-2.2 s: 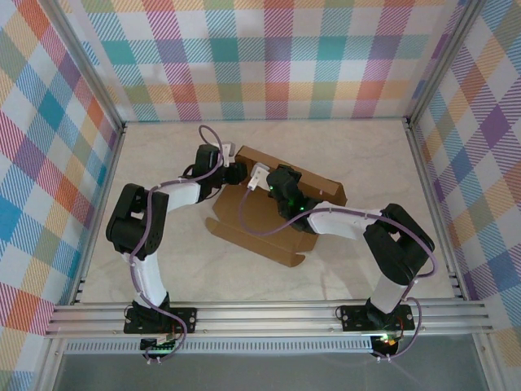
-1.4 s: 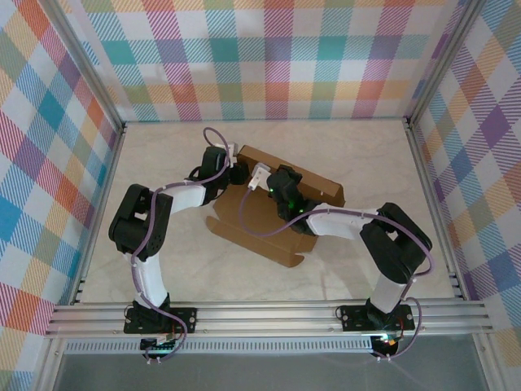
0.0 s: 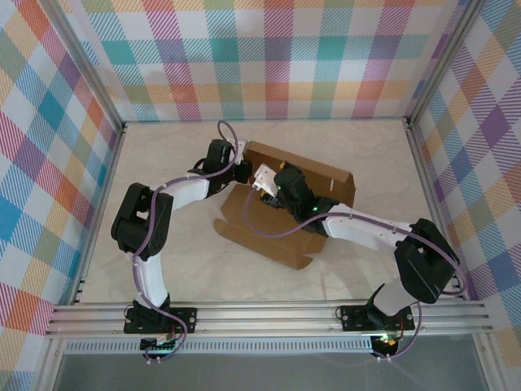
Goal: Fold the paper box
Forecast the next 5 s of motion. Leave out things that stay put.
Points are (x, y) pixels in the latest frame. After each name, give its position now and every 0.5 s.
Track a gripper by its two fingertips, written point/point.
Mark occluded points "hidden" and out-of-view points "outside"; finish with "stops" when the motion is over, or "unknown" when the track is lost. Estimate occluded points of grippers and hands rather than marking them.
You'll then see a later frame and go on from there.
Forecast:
brown cardboard box: (286, 203) (289, 200) (287, 203) (284, 215) (287, 214) (286, 212) (287, 210) (287, 209) (284, 210) (283, 211) (278, 211)
robot's left gripper: (251, 167)/(251, 167) (253, 163)/(254, 163) (252, 167)/(253, 167) (261, 175)/(261, 175) (262, 175)/(262, 175) (261, 170)/(264, 171) (265, 169)/(266, 169) (263, 167)/(267, 168) (262, 166)/(271, 170) (262, 166)/(267, 168) (266, 163)/(270, 165)
robot's right gripper: (267, 188)/(281, 168) (272, 183)/(293, 164) (272, 169)/(296, 156) (277, 142)/(295, 148) (269, 155)/(282, 163) (269, 156)/(281, 161) (270, 155)/(282, 159) (269, 156)/(279, 162) stops

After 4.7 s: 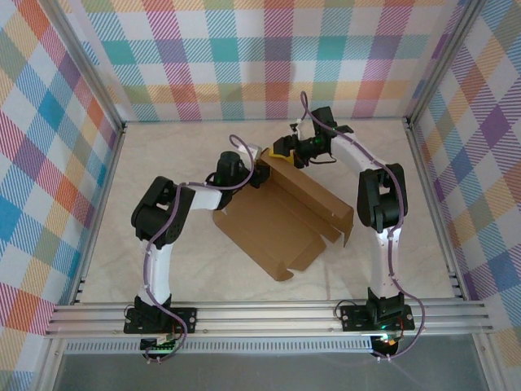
brown cardboard box: (283, 212) (275, 211) (273, 210) (276, 209) (277, 208) (276, 208) (286, 205) (286, 198) (285, 188) (282, 171) (280, 160)
robot's left gripper: (262, 163)/(269, 166) (265, 161)/(272, 164) (269, 163)/(270, 163) (269, 161)/(270, 161) (266, 160)/(272, 162) (264, 162)/(272, 163) (269, 165)/(269, 165) (265, 165)/(265, 165) (253, 160)/(253, 160) (248, 151)/(248, 150) (248, 148)/(249, 148)
robot's right gripper: (269, 156)/(278, 163) (271, 156)/(278, 164) (271, 153)/(278, 161) (271, 154)/(278, 162) (272, 156)/(278, 163) (272, 156)/(278, 164) (274, 153)/(284, 164) (311, 134)/(324, 148) (352, 134)/(364, 150) (355, 153)/(361, 168) (330, 153)/(332, 162)

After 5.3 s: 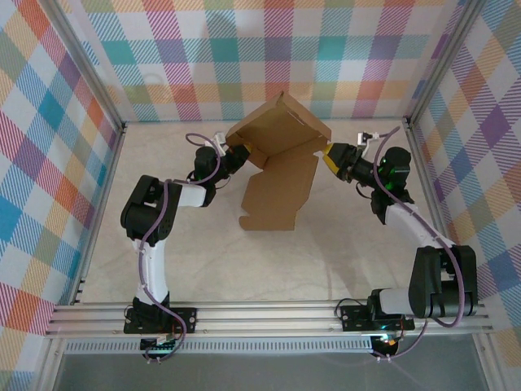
brown cardboard box: (279, 159) (276, 159) (278, 160) (278, 162) (278, 164) (278, 165) (276, 165) (274, 165) stops
robot's left gripper: (248, 148)/(249, 148) (249, 152)/(249, 152) (248, 152)/(249, 152) (248, 153)/(248, 153) (248, 156)/(248, 156) (248, 157)/(248, 157) (244, 158)/(245, 157) (238, 159)/(239, 159) stops
robot's right gripper: (323, 148)/(324, 156) (316, 144)/(317, 151) (311, 148)/(313, 154) (312, 151)/(313, 155) (313, 156)/(314, 158) (314, 159)/(314, 159) (319, 147)/(328, 158) (305, 114)/(327, 118) (255, 103)/(277, 99) (269, 118)/(287, 117) (274, 119)/(277, 119)

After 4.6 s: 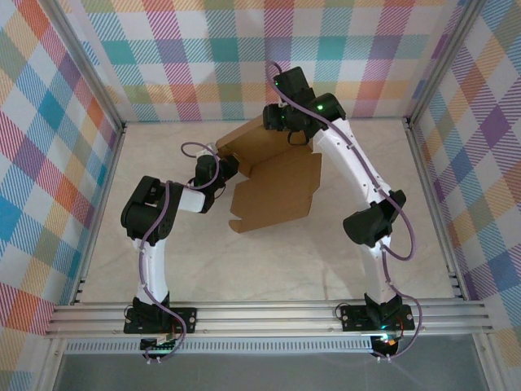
brown cardboard box: (272, 167) (273, 168) (273, 169) (275, 170) (278, 177) (275, 180) (270, 182) (268, 184) (272, 181) stops
robot's left gripper: (234, 158)/(235, 158) (236, 160)/(237, 160) (236, 161)/(237, 160) (236, 163)/(237, 163) (244, 163)/(245, 163) (245, 159)/(245, 159) (244, 163)/(244, 163) stops
robot's right gripper: (269, 119)/(285, 118) (274, 119)/(278, 119) (270, 119)/(279, 119) (284, 126)/(305, 125) (340, 123)/(352, 129) (312, 137)/(317, 138) (299, 148)/(305, 148) (300, 156)/(307, 154) (305, 152)/(316, 149) (310, 156)/(315, 155) (300, 155)/(311, 153)

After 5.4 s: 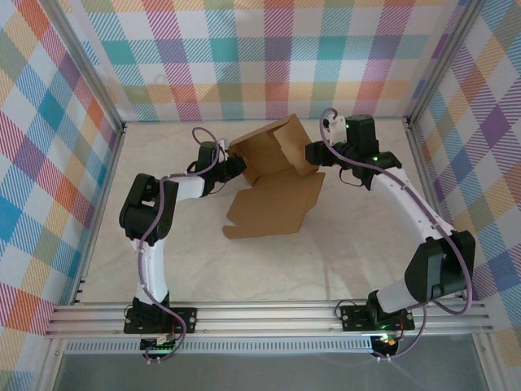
brown cardboard box: (274, 175) (275, 174) (276, 172) (278, 171) (279, 170) (281, 168) (283, 165) stops
robot's right gripper: (307, 150)/(321, 147) (300, 153)/(314, 149) (298, 149)/(311, 143) (303, 149)/(314, 141) (312, 142)/(318, 138) (311, 142)/(317, 138) (313, 133)/(316, 131) (309, 134)/(315, 128) (313, 127)/(313, 127) (309, 134)/(317, 126) (314, 132)/(318, 128)

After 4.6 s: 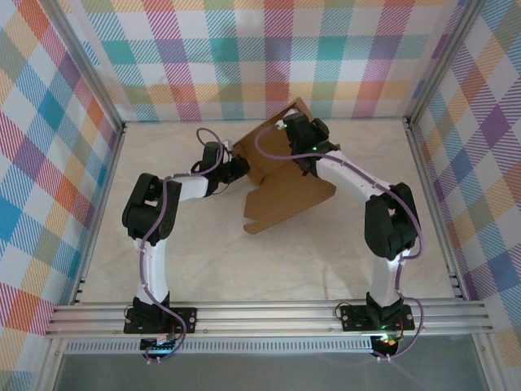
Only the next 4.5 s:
brown cardboard box: (286, 165) (287, 165) (286, 166) (286, 166) (285, 170) (284, 175) (269, 179) (250, 205) stops
robot's left gripper: (249, 166)/(250, 166) (249, 166)/(250, 166) (249, 166)/(250, 166) (249, 166)/(250, 166) (251, 167)/(251, 166) (249, 167)/(249, 167) (231, 160)/(231, 160) (215, 188)/(216, 188) (212, 184)/(226, 186) (198, 154)/(226, 156)
robot's right gripper: (308, 136)/(318, 126) (317, 129)/(317, 129) (317, 128)/(317, 128) (311, 134)/(319, 127) (302, 141)/(324, 126) (306, 133)/(336, 123) (321, 143)/(349, 142) (303, 153)/(326, 149) (291, 157)/(312, 150) (286, 164)/(305, 156)

